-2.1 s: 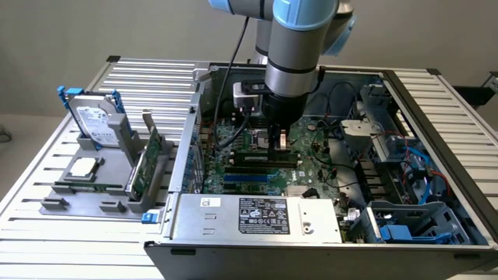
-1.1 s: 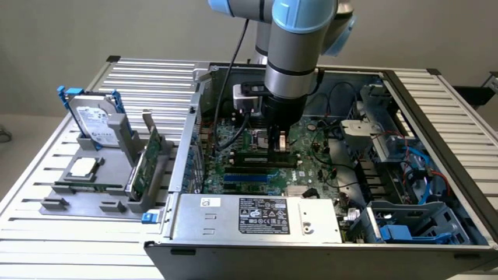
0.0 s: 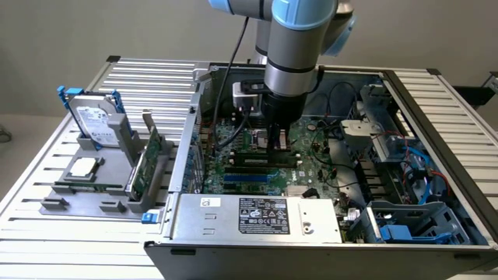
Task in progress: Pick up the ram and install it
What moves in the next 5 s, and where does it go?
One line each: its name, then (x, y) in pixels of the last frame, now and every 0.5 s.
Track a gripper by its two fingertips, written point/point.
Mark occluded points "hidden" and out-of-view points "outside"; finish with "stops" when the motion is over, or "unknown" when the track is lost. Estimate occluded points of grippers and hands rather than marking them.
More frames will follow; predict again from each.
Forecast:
gripper: (269, 153)/(271, 162) (269, 147)/(271, 160) (268, 143)/(270, 156) (268, 146)/(269, 152) (269, 149)/(269, 149) (269, 149)/(269, 149) (269, 149)/(269, 149) (268, 149)/(268, 149) (261, 149)/(261, 149) stops

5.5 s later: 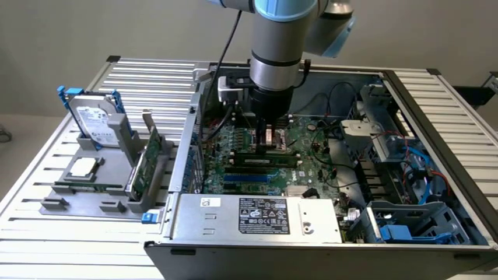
gripper: (259, 154)/(259, 154) (259, 155)/(259, 155) (259, 156)/(259, 156) (258, 157)/(258, 157) (259, 154)/(259, 154) (265, 151)/(265, 151) stops

